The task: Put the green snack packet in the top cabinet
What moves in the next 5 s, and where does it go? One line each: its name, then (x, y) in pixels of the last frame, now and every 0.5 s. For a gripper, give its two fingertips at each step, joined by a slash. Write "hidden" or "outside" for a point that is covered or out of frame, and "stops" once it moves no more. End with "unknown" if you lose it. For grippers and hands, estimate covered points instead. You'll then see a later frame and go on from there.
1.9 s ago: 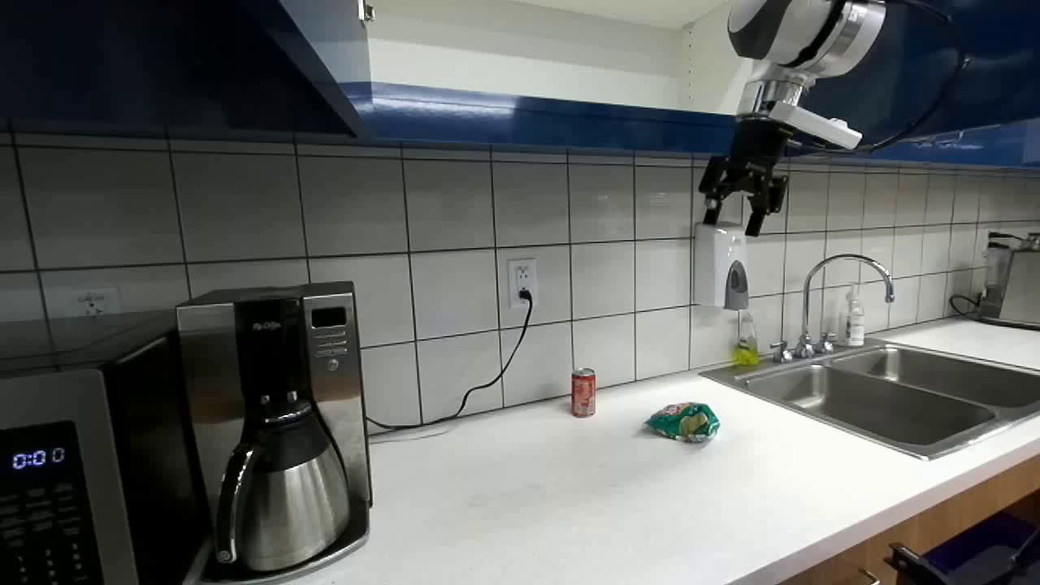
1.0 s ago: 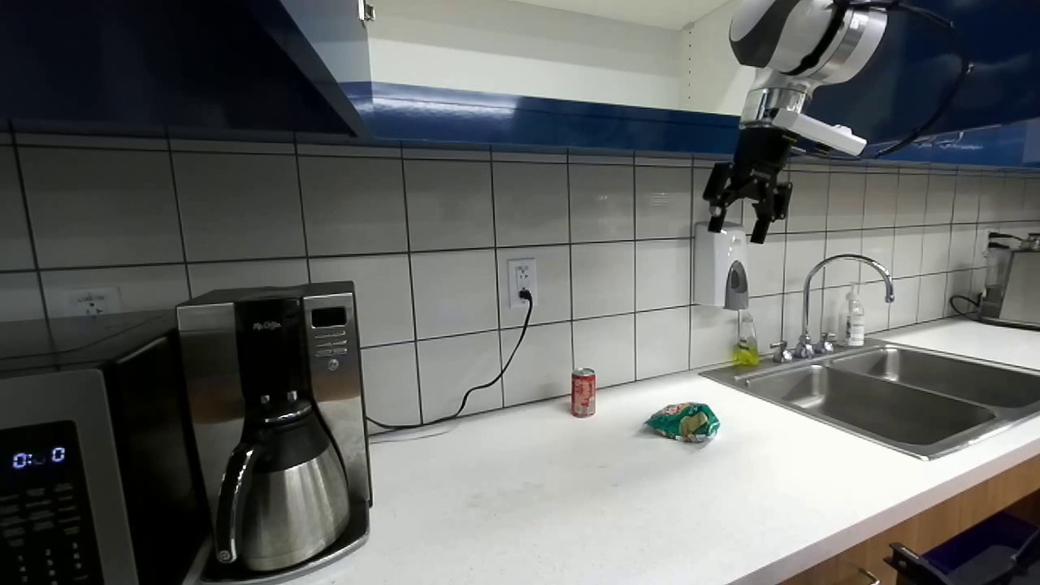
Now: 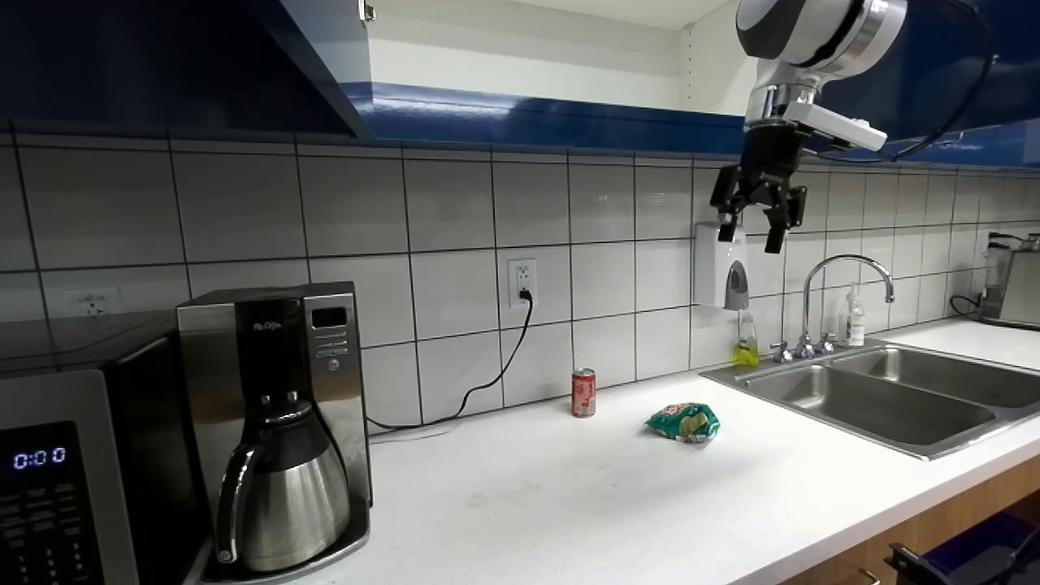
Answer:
gripper: (769, 252)/(728, 243) (807, 284)/(762, 276) (824, 324)/(778, 318) (814, 352)/(774, 352) (789, 365)/(756, 370) (762, 377)/(733, 383) (744, 387)/(717, 394) (719, 392)/(694, 399) (707, 397)/(684, 404) stops

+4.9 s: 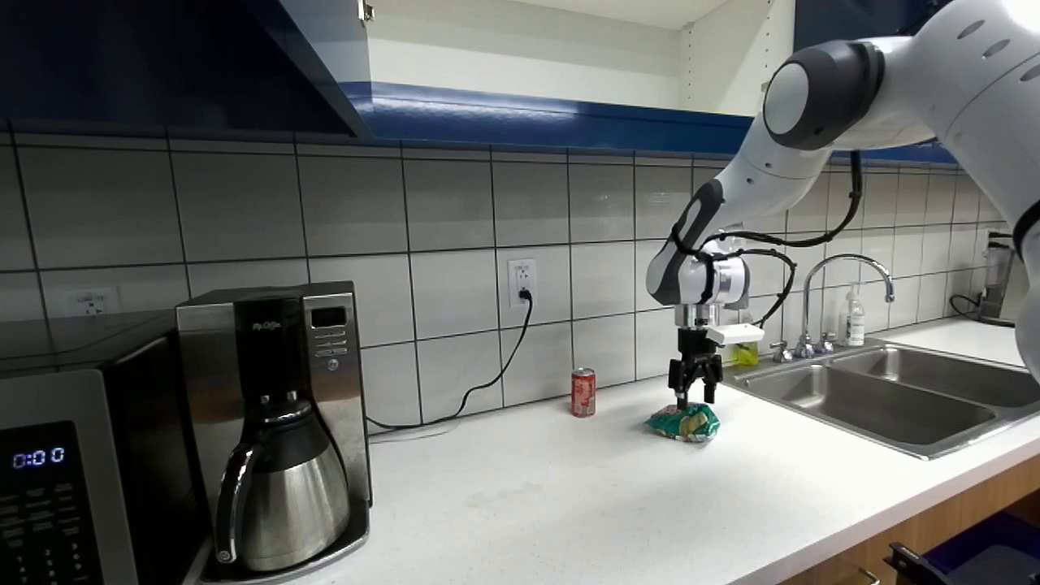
green snack packet: (684, 422) (684, 422) (684, 419) (684, 415) (684, 412) (682, 404) (681, 391) (681, 381) (691, 382) (701, 384) (712, 389)
gripper: (708, 403)/(686, 410) (709, 413)/(689, 419) (702, 416)/(695, 419) (697, 412)/(695, 413) (697, 411)/(696, 411) (694, 401)/(693, 402) (690, 384)/(689, 384) (694, 378)/(692, 378) (703, 378)/(701, 379) (714, 383)/(713, 383) (726, 386)/(725, 386)

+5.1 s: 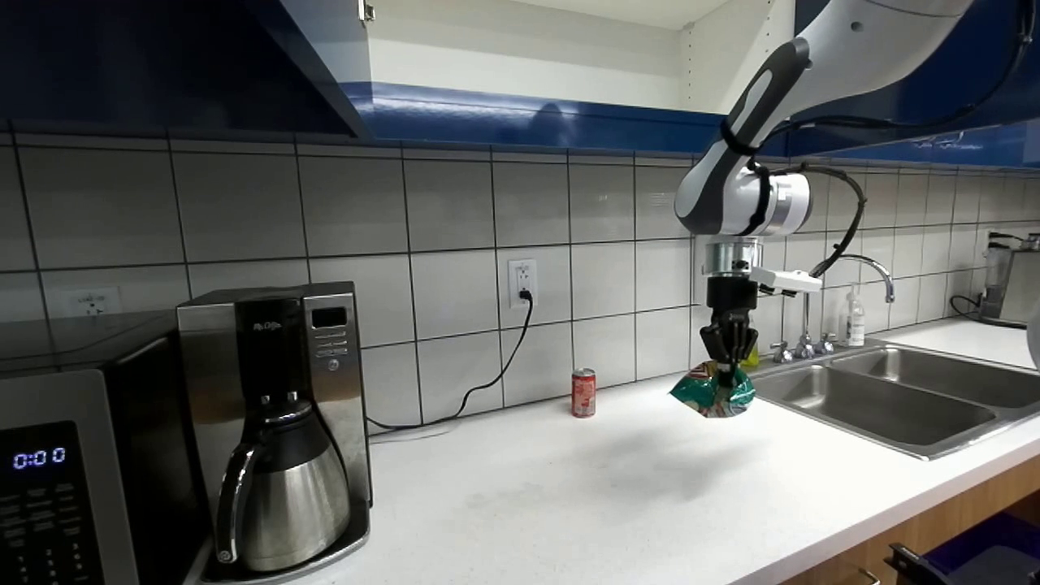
green snack packet: (715, 390) (723, 393) (721, 382) (718, 358) (710, 313) (691, 255) (679, 222) (673, 195) (665, 169) (657, 143) (646, 113)
gripper: (729, 386)/(728, 386) (739, 389)/(738, 389) (738, 378)/(736, 378) (735, 355)/(733, 355) (731, 314)/(729, 314) (707, 249)/(706, 249) (697, 219)/(695, 219) (692, 192)/(690, 192) (687, 162)/(686, 161) (677, 138)/(675, 137) (664, 109)/(663, 108)

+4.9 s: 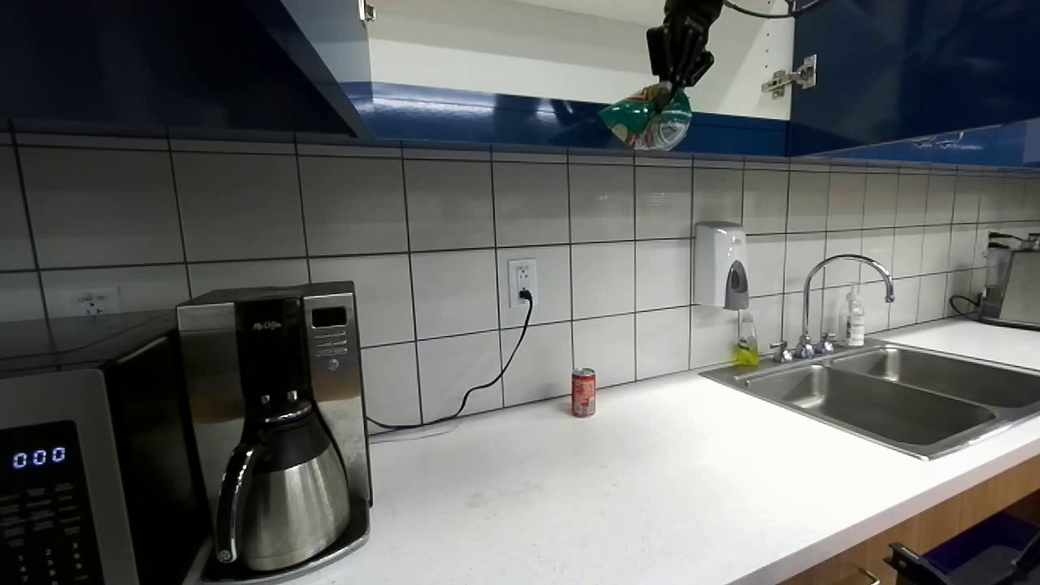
green snack packet: (647, 119) (638, 77) (630, 49) (626, 50) (624, 66) (623, 75) (622, 82) (622, 90) stops
gripper: (666, 114)/(664, 113) (657, 73)/(656, 72) (651, 44)/(650, 43) (645, 48)/(644, 47) (642, 62)/(641, 61) (640, 76)/(638, 76) (639, 79)/(638, 79) (638, 92)/(636, 92) (645, 98)/(633, 98) (655, 91)/(627, 91) (657, 84)/(628, 83)

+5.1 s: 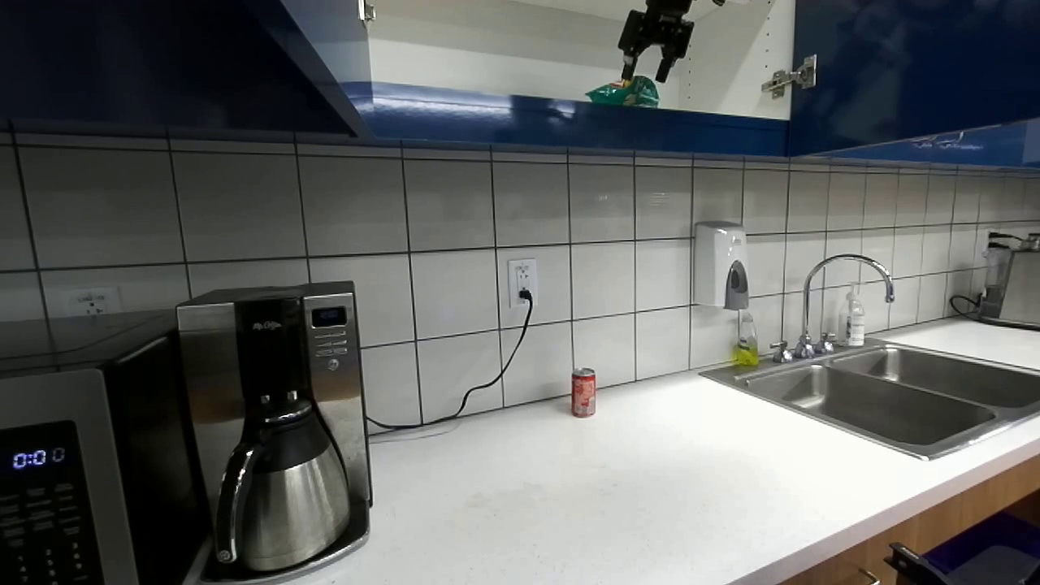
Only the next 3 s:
gripper: (659, 79)/(629, 79) (664, 58)/(634, 55) (671, 41)/(640, 34) (681, 45)/(648, 33) (697, 80)/(662, 63) (720, 119)/(684, 98) (731, 152)/(694, 130)

